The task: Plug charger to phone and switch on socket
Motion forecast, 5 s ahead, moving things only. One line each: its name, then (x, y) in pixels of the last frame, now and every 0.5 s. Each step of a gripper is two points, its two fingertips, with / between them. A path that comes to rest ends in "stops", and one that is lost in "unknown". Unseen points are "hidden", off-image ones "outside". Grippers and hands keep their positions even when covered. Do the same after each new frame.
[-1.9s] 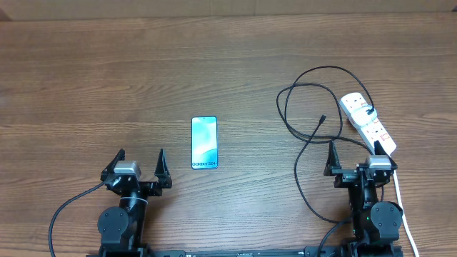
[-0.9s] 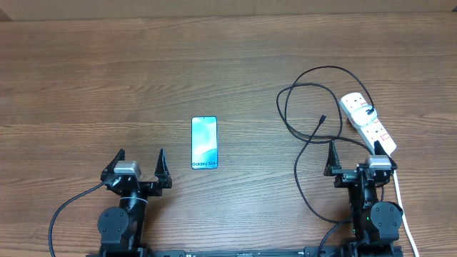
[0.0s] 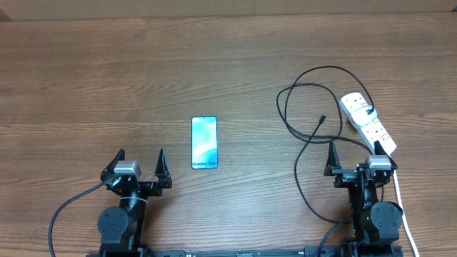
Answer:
robot's left gripper: (124, 151)/(162, 151) (124, 151)/(162, 151) (124, 151)/(162, 150) (123, 151)/(161, 150) (127, 143)/(165, 146) (164, 90)/(200, 94) (185, 89)/(221, 90) (186, 125)/(219, 122) (184, 139)/(217, 135) (186, 144)/(218, 141) (188, 142)/(219, 142)

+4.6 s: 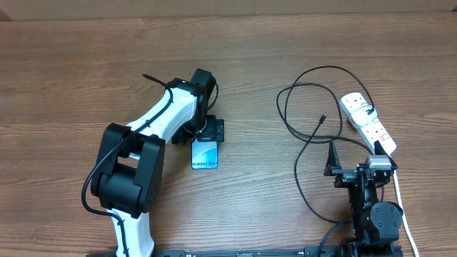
Galaxy phone with blue screen: (204, 143) (205, 143) (207, 144) (207, 144) (206, 144) (207, 143) (213, 139) (220, 134) (227, 127) (237, 111) (242, 102)
robot's left gripper: (186, 143)/(218, 141) (189, 143)/(221, 142) (191, 146)/(223, 145) (190, 146)/(222, 144) (193, 146)/(220, 144) (194, 146)/(218, 144) (196, 150)/(220, 148) (210, 138)/(233, 136) (217, 130)/(238, 122) (230, 113)/(243, 101) (242, 106)/(248, 89)

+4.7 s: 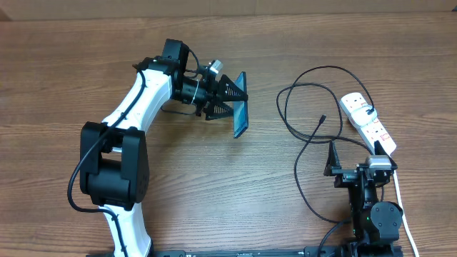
Galaxy phone with blue screen: (241, 105) (244, 100) (246, 96) stops
robot's left gripper: (237, 111)/(247, 97) (244, 104)/(249, 84) (245, 105)/(249, 82) stops
robot's right gripper: (334, 143)/(375, 142) (334, 143)/(375, 142) (334, 143)/(375, 142) (334, 143)/(375, 142) (334, 143)/(375, 142) (336, 139)/(378, 132) (338, 137)/(367, 132) (305, 105)/(333, 109) (258, 100)/(283, 99) (250, 121)/(285, 115) (237, 106)/(277, 107)

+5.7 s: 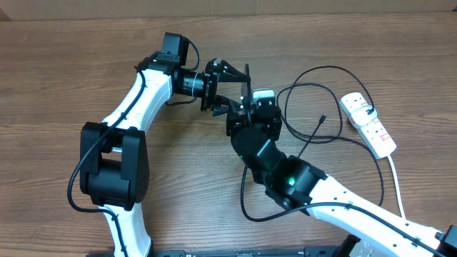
Galaxy phone with blue screen: (246, 96) (246, 96) (243, 94) (241, 93) (239, 94) (266, 91) (268, 90) (250, 91) (233, 97) (233, 94) (233, 91)
robot's left gripper: (245, 104)/(249, 80) (244, 104)/(249, 80) (241, 102)/(246, 79) (240, 101)/(245, 78) (239, 96)/(248, 69) (207, 63)/(211, 45) (186, 101)/(199, 72) (212, 97)/(221, 70) (219, 91)/(224, 75) (224, 89)/(227, 77) (232, 83)/(234, 76)
robot's right gripper: (234, 102)/(262, 100) (233, 99)/(254, 96) (234, 96)/(245, 94) (243, 93)/(245, 93) (241, 93)/(241, 93) (279, 91)/(279, 91) (270, 93)/(270, 93) (244, 97)/(244, 97) (235, 94)/(235, 95) (236, 93)/(236, 94) (236, 84)/(236, 84)

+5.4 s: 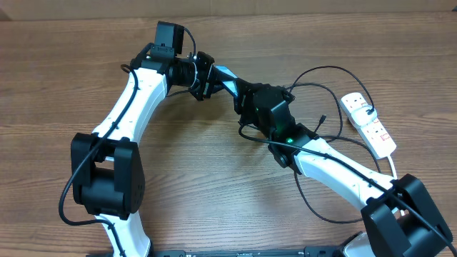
Galaxy phone with blue screen: (233, 88) (229, 93) (226, 98) (223, 101) (224, 98) (225, 96) (225, 96) (222, 87) (215, 64) (217, 62) (206, 54)
black charger cable plug: (322, 119) (322, 119) (322, 119) (322, 119) hidden hidden hidden hidden (233, 119) (226, 109) (221, 102)
robot's left gripper: (233, 82)/(234, 78) (223, 79)/(223, 78) (212, 99)/(213, 98) (224, 100)/(224, 100) (225, 95)/(225, 95) (225, 95)/(225, 95) (225, 95)/(225, 95) (227, 82)/(228, 82) (213, 54)/(214, 54) (223, 59)/(223, 59) (208, 52)/(208, 52)
robot's right gripper: (237, 82)/(236, 87) (234, 80)/(235, 97) (240, 97)/(269, 108) (285, 107)/(298, 113) (315, 112)/(326, 120) (316, 129)/(325, 135) (312, 131)/(313, 133) (304, 112)/(304, 112) (244, 140)/(244, 140) (229, 124)/(229, 124) (224, 117)/(224, 117)

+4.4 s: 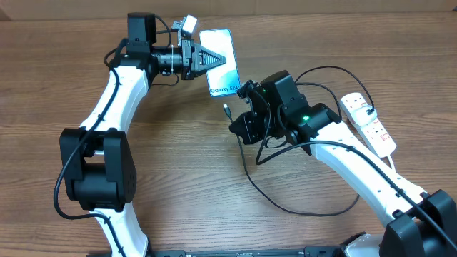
Galaxy phone with blue screen: (220, 63) (206, 56) (204, 45) (212, 52) (220, 60) (223, 63) stops
black charger cable plug: (227, 111) (221, 101) (223, 105) (225, 103) (228, 101) stops
robot's left gripper: (223, 59)/(223, 59) (210, 53)/(210, 53) (208, 43)/(208, 43) (231, 69)/(231, 68) (227, 60)/(227, 60) stops
robot's right gripper: (232, 127)/(232, 127) (225, 119)/(225, 119) (227, 127)/(227, 127) (231, 132)/(231, 132) (230, 122)/(230, 122) (228, 117)/(228, 117) stops

